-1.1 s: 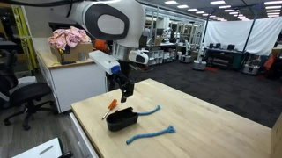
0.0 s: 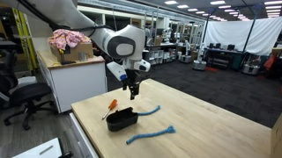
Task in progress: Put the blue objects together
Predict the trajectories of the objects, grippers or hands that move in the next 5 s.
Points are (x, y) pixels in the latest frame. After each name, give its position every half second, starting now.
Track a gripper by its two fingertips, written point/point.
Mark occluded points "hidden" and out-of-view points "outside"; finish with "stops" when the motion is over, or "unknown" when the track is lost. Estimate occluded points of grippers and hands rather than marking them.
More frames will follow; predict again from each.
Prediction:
short blue rope: (147, 113) (147, 113) (147, 113) (147, 113) (147, 112) (147, 111) (148, 109) (155, 103) (160, 112) (160, 125) (159, 132)
gripper: (133, 99)/(125, 91) (144, 106)/(137, 98) (148, 110)/(142, 102) (149, 115)/(142, 108) (147, 116)/(144, 112) (147, 116)/(146, 115) (148, 111)/(148, 110) (157, 103)/(156, 102) (163, 112)/(162, 112) (165, 126)/(163, 125) (163, 131)/(160, 131)

